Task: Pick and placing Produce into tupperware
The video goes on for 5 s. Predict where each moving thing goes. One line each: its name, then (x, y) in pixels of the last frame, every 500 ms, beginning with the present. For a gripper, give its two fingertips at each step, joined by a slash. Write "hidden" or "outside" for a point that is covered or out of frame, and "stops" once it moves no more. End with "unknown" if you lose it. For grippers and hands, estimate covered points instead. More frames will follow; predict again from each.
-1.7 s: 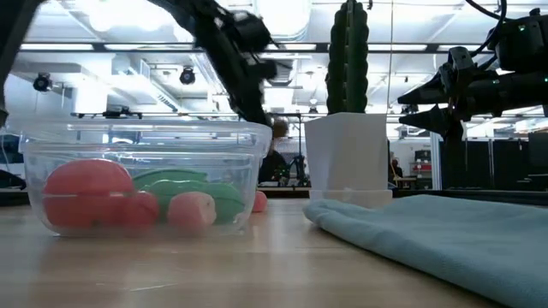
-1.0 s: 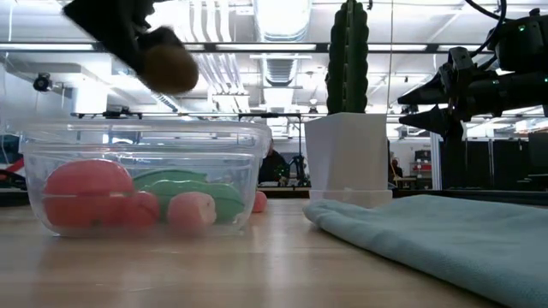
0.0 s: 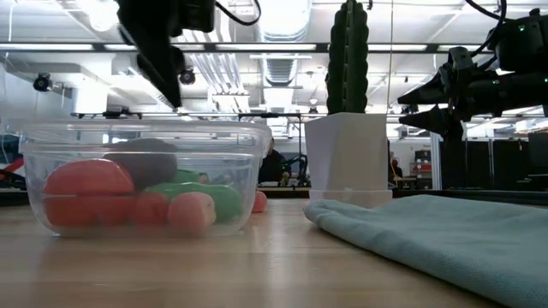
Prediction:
red strawberry with green leaves: hidden hidden hidden hidden hidden hidden hidden hidden hidden (221, 116) (217, 161)
large red tomato: (88, 194) (88, 194) (88, 194) (88, 194) (79, 194) (75, 193) stops
small red fruit: (149, 210) (149, 210) (148, 210) (147, 210) (138, 210) (134, 210) stops
pale pink peach: (191, 212) (191, 212) (191, 212) (191, 212) (182, 213) (178, 213) stops
robot's left gripper: (175, 104)/(168, 84) (196, 153)/(213, 144) (226, 179)/(241, 173) (217, 183)/(232, 176) (213, 189)/(228, 179) (220, 200)/(235, 191) (211, 209)/(224, 204) (217, 208)/(225, 205) (222, 173)/(228, 168) (208, 100)/(213, 86) (204, 115)/(215, 87)

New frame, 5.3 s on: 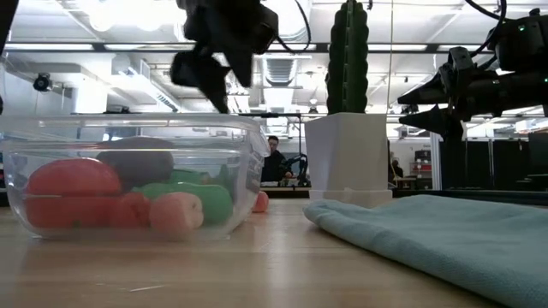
small pink fruit: (258, 202) (258, 202) (259, 202) (259, 202) (259, 200) (252, 146) (229, 16) hidden hidden hidden hidden
robot's left gripper: (220, 113)/(239, 88) (242, 138)/(263, 132) (242, 191)/(264, 194) (245, 198)/(268, 201) (249, 200)/(260, 202) (253, 168)/(261, 167) (233, 31)/(232, 17) (188, 94)/(181, 79) (234, 20)/(231, 1) outside outside

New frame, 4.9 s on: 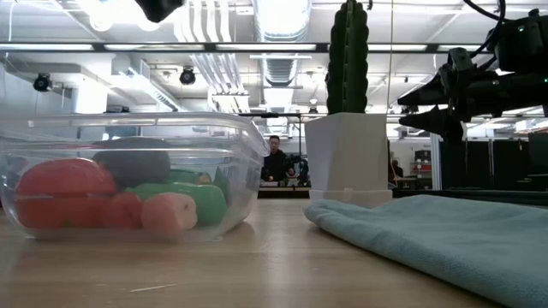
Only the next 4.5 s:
robot's left gripper: outside outside outside (115, 49)/(102, 32) (117, 83)/(105, 69) (112, 121)/(100, 111) (110, 133)/(98, 124) stops

